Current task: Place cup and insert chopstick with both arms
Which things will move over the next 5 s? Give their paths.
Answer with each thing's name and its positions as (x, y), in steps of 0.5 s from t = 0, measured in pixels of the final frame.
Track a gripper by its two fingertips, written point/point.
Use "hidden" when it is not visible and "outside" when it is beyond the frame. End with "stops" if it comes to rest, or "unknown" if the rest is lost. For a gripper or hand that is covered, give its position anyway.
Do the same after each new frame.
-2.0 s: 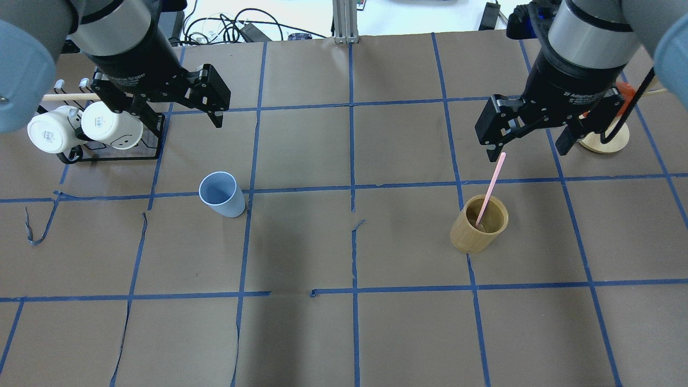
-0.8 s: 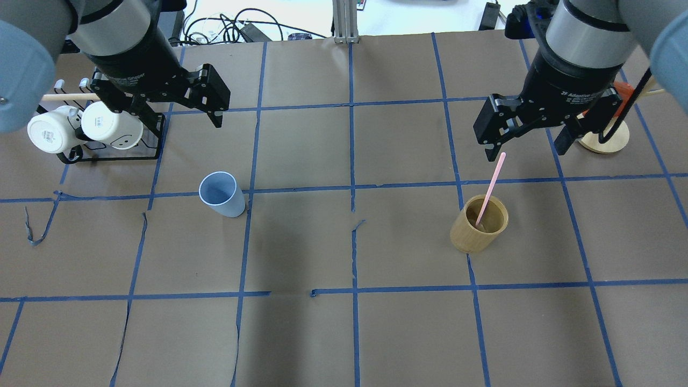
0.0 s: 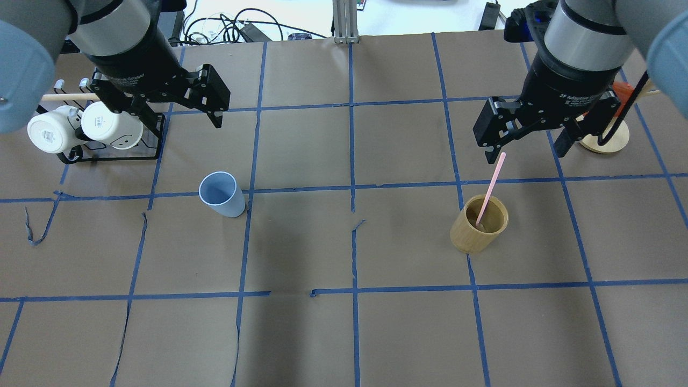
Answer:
light blue cup: (222, 195) (222, 195) (222, 195) (222, 195) (222, 195) (222, 195) (222, 195) (223, 195) (229, 193) (252, 184) (295, 193)
robot's left gripper: (158, 124)/(217, 122) (158, 124)/(217, 122) (158, 124)/(218, 122) (166, 137)/(223, 136) (193, 165)/(240, 164) (213, 187)/(254, 187) (220, 193)/(257, 192) (234, 195)/(246, 195) (241, 190)/(243, 190) (262, 176)/(265, 176) (318, 186)/(320, 186)
robot's right gripper: (491, 159)/(554, 153) (491, 158)/(554, 153) (492, 158)/(555, 153) (486, 138)/(546, 133) (474, 138)/(528, 135) (478, 151)/(530, 153) (485, 160)/(533, 165) (487, 172)/(522, 176) (492, 171)/(514, 174) (489, 169)/(508, 172) (492, 168)/(505, 170)

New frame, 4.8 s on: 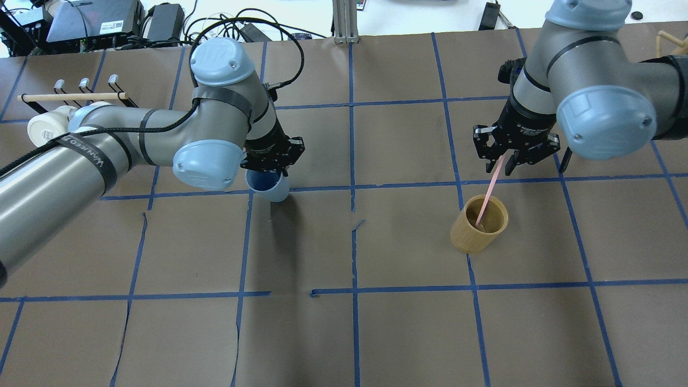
light blue cup: (269, 181) (323, 211) (356, 263) (359, 269) stops
pink chopstick: (489, 193) (489, 193) (492, 188) (500, 177) (509, 163) (494, 152) (424, 161) (393, 179) (370, 204) (366, 207) (370, 199)
robot's left gripper: (289, 173)/(291, 173) (356, 218)/(358, 217) (369, 251)/(372, 251) (366, 260)/(374, 257) (348, 251)/(389, 238) (319, 189)/(369, 179) (233, 127)/(288, 124) (171, 124)/(227, 126) (160, 135)/(217, 138) stops
robot's right gripper: (490, 169)/(506, 171) (496, 167)/(501, 167) (501, 152)/(506, 153) (511, 136)/(516, 137) (526, 109)/(531, 109) (507, 106)/(513, 108) (435, 125)/(441, 126) (393, 158)/(398, 159) (378, 176)/(383, 178) (374, 172)/(379, 174) (376, 161)/(381, 163)

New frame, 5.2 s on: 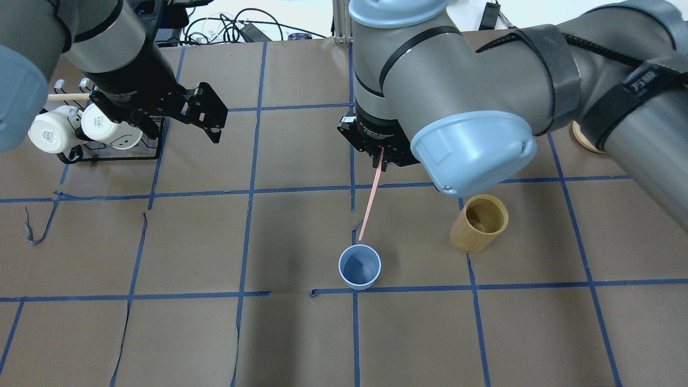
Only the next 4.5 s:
pink chopstick: (371, 196) (375, 204) (377, 204) (378, 207) (378, 220) (377, 229) (372, 236) (367, 241) stops
robot's right gripper: (379, 164)/(384, 166) (383, 173)/(388, 174) (384, 166)/(389, 168) (386, 173)/(391, 175) (386, 184)/(391, 186) (386, 194)/(390, 196) (370, 182)/(403, 194) (373, 157)/(428, 166) (440, 135)/(498, 132) (474, 134)/(534, 127)

